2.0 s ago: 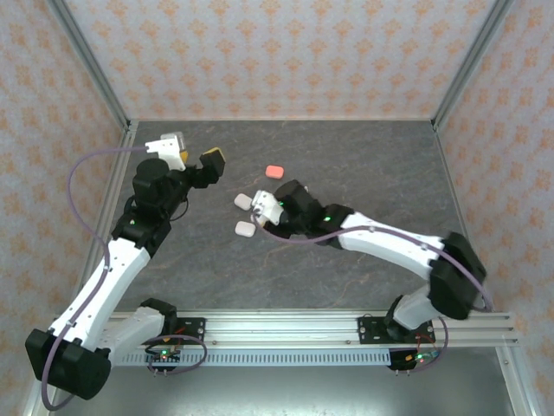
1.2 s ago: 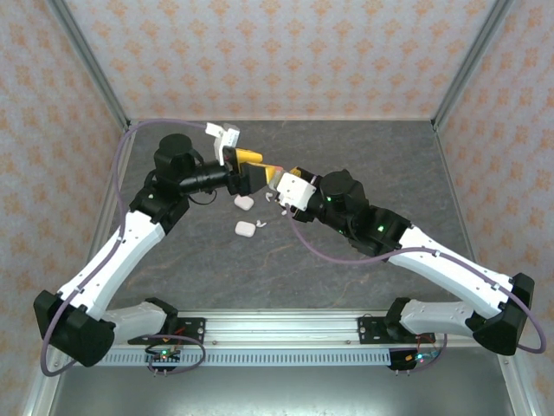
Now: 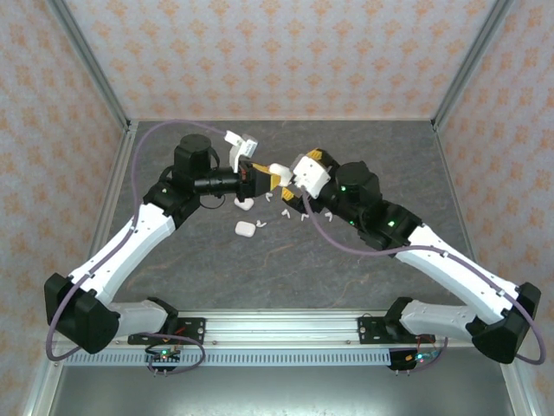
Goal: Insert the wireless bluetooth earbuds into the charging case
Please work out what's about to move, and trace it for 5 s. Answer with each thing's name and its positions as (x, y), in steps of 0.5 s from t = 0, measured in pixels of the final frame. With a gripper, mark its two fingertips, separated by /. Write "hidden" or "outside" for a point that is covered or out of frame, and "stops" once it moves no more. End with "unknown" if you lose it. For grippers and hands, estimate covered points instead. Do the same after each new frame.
robot's left gripper: (277, 175)/(279, 178) (283, 179)/(285, 182) (284, 179)/(287, 184) (284, 181)/(286, 185) (283, 182)/(286, 187) (276, 179)/(278, 184) stops
robot's right gripper: (286, 187)/(306, 158) (305, 187)/(327, 164) (299, 184)/(316, 167) (298, 179)/(315, 163) (298, 172)/(317, 156) (313, 161)/(333, 157) (295, 191)/(308, 192) (296, 205)/(307, 204) (298, 211)/(307, 210) (301, 216)/(308, 215) (306, 217)/(309, 217)

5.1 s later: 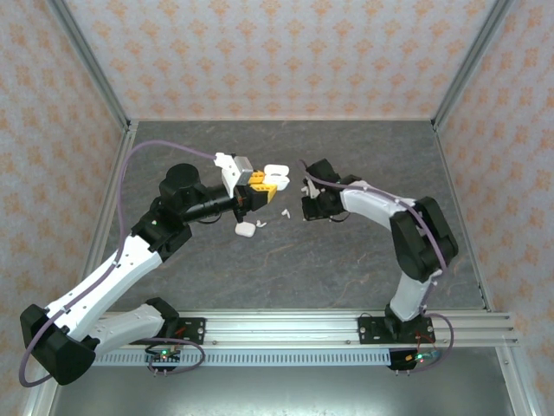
white charging case: (276, 178) (285, 186) (287, 188) (288, 189) (289, 190) (289, 190) (290, 186) (289, 182) (287, 179) stops
white earbud: (306, 217) (320, 186) (314, 182) (304, 186) (293, 189) (291, 190) (289, 186) (285, 182) (282, 179) stops
robot's left gripper: (272, 180)/(275, 185) (281, 188)/(284, 193) (290, 195)/(293, 199) (292, 192)/(294, 196) (293, 192)/(296, 197) (293, 192)/(296, 197) (291, 189)/(293, 193) (286, 183)/(289, 188) (283, 182)/(285, 186) stops
robot's right gripper: (308, 213)/(311, 213) (324, 178)/(328, 177) (314, 175)/(318, 173) (300, 181)/(303, 179) (295, 183)/(298, 181) (291, 187)/(296, 183) (292, 171)/(304, 163) (325, 156)/(350, 153) (334, 179)/(362, 186) (328, 196)/(355, 203) (325, 206)/(341, 209)

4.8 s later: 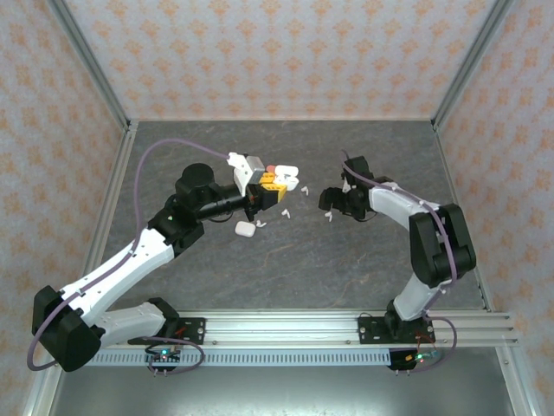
white earbud: (329, 216) (329, 216) (329, 216) (330, 216) (330, 216) hidden hidden hidden hidden (287, 171) (287, 173)
robot's right gripper: (324, 205)/(347, 211) (319, 209)/(334, 209) (323, 214)/(334, 213) (327, 213)/(333, 213) (326, 206)/(332, 206) (328, 184)/(334, 184) (325, 162)/(331, 163) (310, 153)/(316, 153) (295, 157)/(301, 156) (290, 162)/(296, 161) (287, 166)/(293, 165)

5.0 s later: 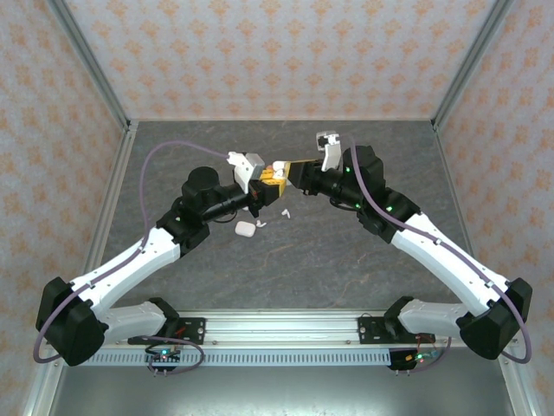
robot's right gripper: (287, 166)/(293, 165) (290, 168)/(296, 167) (292, 170)/(298, 169) (295, 172)/(302, 170) (293, 171)/(300, 168) (288, 172)/(295, 169) (287, 170)/(296, 167) (288, 165)/(303, 161) (297, 156)/(310, 153) (292, 155)/(301, 155) (291, 156)/(299, 156)

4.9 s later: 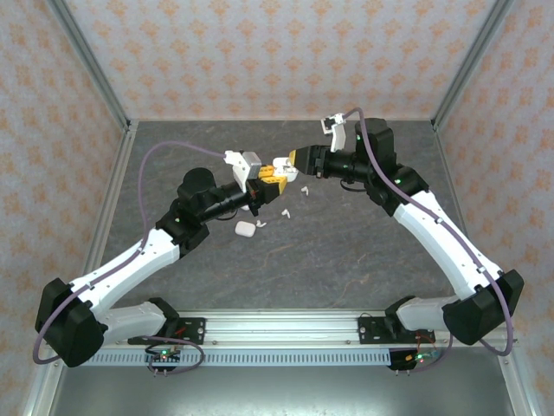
white charging case: (285, 169) (285, 169) (285, 169) (285, 169) (286, 169) (286, 160) (288, 159) stops
white earbud: (280, 169) (280, 169) (281, 169) (281, 169) (281, 169) (282, 161) stops
white earbud: (291, 166) (291, 167) (291, 167) (291, 167) (292, 166) (293, 157) stops
robot's left gripper: (282, 173)/(285, 177) (282, 173)/(285, 177) (282, 173)/(285, 177) (283, 173)/(286, 177) (283, 172)/(286, 176) (283, 165)/(286, 170) (284, 162)/(287, 167) stops
robot's right gripper: (291, 156)/(299, 156) (291, 158)/(299, 157) (293, 159)/(298, 158) (292, 159)/(298, 158) (295, 157)/(309, 155) (302, 156)/(314, 149) (297, 157)/(309, 151) (294, 157)/(304, 152) stops

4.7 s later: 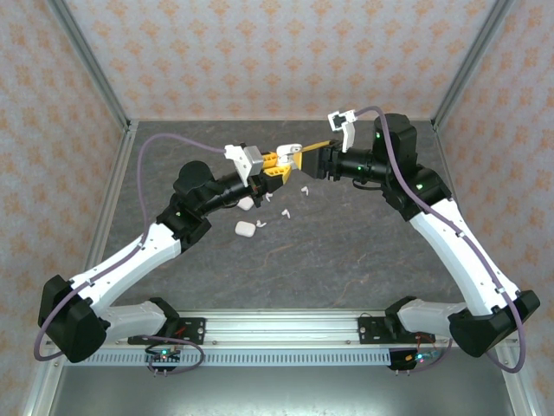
white charging case: (290, 157) (290, 158) (291, 159) (291, 160) (291, 160) (291, 160) (290, 159) (289, 159) (289, 159) (288, 161) (263, 156)
robot's left gripper: (286, 160)/(289, 165) (286, 160)/(289, 165) (288, 162)/(291, 167) (288, 163)/(291, 168) (288, 163)/(291, 168) (287, 162)/(290, 167) (287, 161)/(290, 166) (287, 162)/(290, 167) (287, 162)/(290, 167) (286, 162)/(289, 167) (267, 157)/(271, 161)
robot's right gripper: (295, 157)/(303, 152) (293, 155)/(301, 151) (295, 154)/(310, 148) (297, 151)/(315, 147) (298, 152)/(313, 149) (299, 153)/(315, 150) (300, 155)/(317, 152) (293, 153)/(308, 150) (286, 150)/(295, 148) (294, 150)/(302, 145) (308, 152)/(327, 152)

